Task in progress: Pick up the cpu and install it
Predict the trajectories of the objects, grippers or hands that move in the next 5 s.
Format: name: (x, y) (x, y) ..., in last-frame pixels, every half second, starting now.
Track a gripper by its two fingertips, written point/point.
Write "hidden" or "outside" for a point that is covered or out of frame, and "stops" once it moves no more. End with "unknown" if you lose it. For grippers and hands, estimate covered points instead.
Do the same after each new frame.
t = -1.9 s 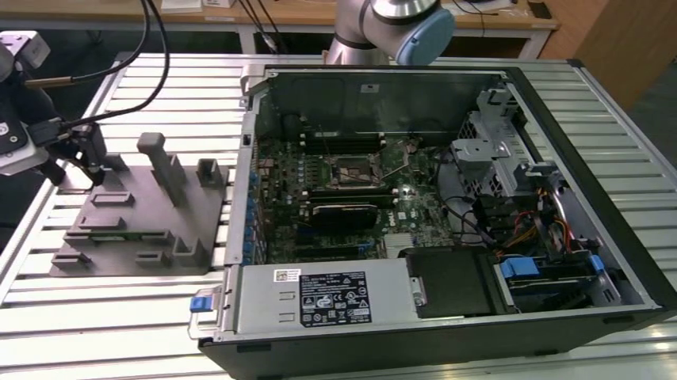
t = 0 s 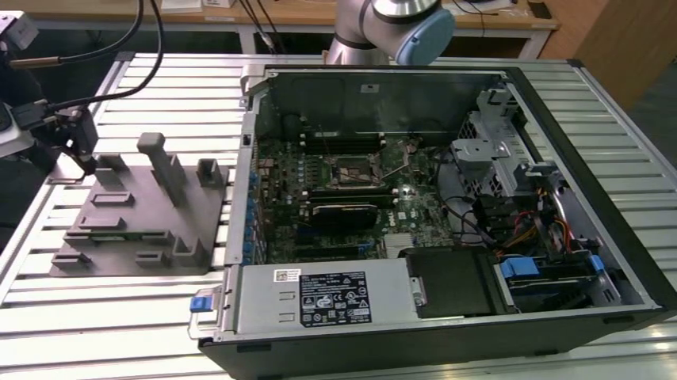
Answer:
square silver cpu: (67, 169) (64, 166) (61, 163) (58, 161) (55, 157) (50, 153) (47, 148) (42, 142) (37, 137) (32, 131) (27, 126)
gripper: (98, 176)/(65, 177) (96, 173)/(62, 174) (94, 170)/(60, 171) (91, 167)/(57, 168) (88, 164)/(54, 165) (85, 160)/(51, 161) (82, 155)/(47, 156) (78, 151)/(43, 152) (74, 146)/(38, 147) (71, 141)/(34, 142) (67, 136)/(29, 137)

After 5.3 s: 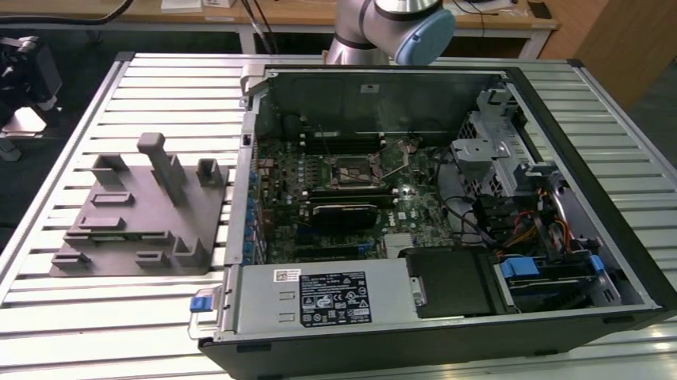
square silver cpu: (24, 122) (20, 116) (15, 109) (10, 103) (5, 97) (3, 93) (2, 91) stops
gripper: (64, 133)/(26, 134) (60, 127)/(21, 128) (55, 121)/(16, 122) (51, 115)/(10, 116) (46, 109)/(5, 110) (41, 103)/outside stops

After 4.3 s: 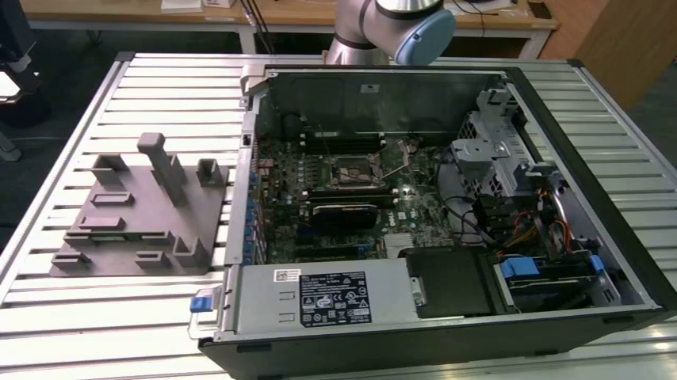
square silver cpu: (0, 87) (2, 87) (4, 87) (7, 87) (12, 87) (16, 87) (20, 87) (25, 87) (30, 87) (34, 87) (39, 87)
gripper: (40, 99)/outside (41, 99)/outside (43, 99)/(1, 100) (47, 99)/(5, 100) (50, 99)/(9, 100) (54, 99)/(13, 100) (59, 99)/(17, 100) (63, 99)/(22, 100) (69, 99)/(27, 100) (74, 99)/(32, 100) (79, 99)/(37, 100)

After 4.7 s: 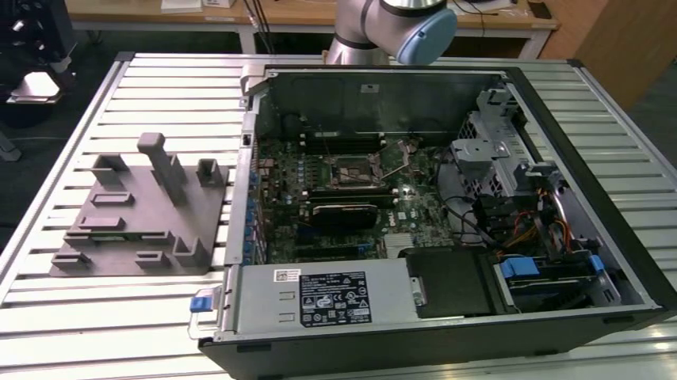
square silver cpu: (36, 87) (42, 87) (47, 87) (53, 87) (58, 87) (65, 87) (72, 87) (81, 87) (91, 86) (102, 86) (113, 86)
gripper: (76, 99)/(34, 100) (81, 99)/(39, 100) (86, 99)/(45, 100) (91, 99)/(50, 100) (97, 99)/(56, 99) (103, 99)/(61, 99) (110, 99)/(68, 99) (119, 98)/(78, 99) (129, 98)/(88, 99) (138, 98)/(98, 99) (147, 98)/(107, 99)

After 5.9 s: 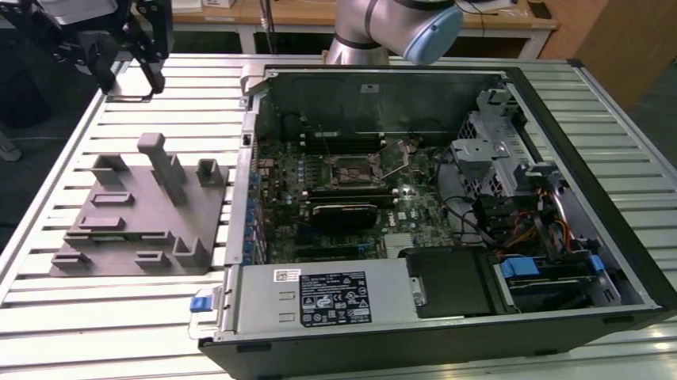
square silver cpu: (130, 85) (139, 85) (148, 85) (156, 85) (165, 85) (173, 85) (182, 85) (191, 85) (200, 86) (208, 86) (217, 87)
gripper: (162, 98)/(122, 99) (170, 98)/(130, 99) (178, 98)/(138, 99) (186, 98)/(146, 99) (195, 98)/(155, 99) (202, 98)/(163, 99) (210, 98)/(171, 99) (218, 98)/(179, 99) (227, 98)/(187, 99) (235, 98)/(196, 99) (243, 98)/(204, 99)

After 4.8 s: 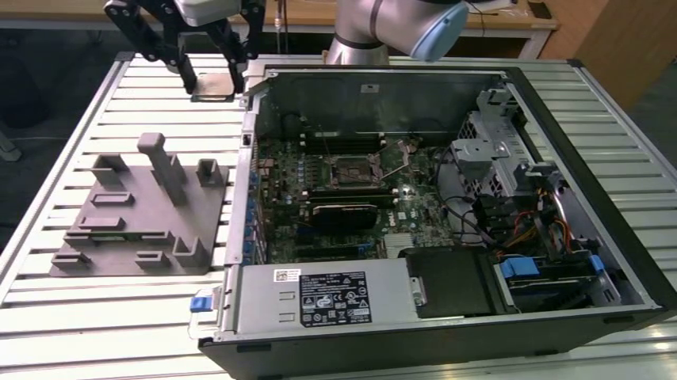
square silver cpu: (214, 87) (222, 87) (230, 87) (239, 87) (247, 87) (259, 86) (274, 85) (286, 85) (298, 85) (311, 86) (316, 88)
gripper: (240, 98)/(201, 99) (248, 98)/(209, 99) (256, 98)/(217, 99) (264, 98)/(225, 98) (271, 98)/(232, 98) (283, 97)/(244, 98) (295, 97)/(257, 98) (307, 97)/(269, 98) (320, 97)/(282, 98) (331, 97)/(293, 98) (337, 99)/(300, 100)

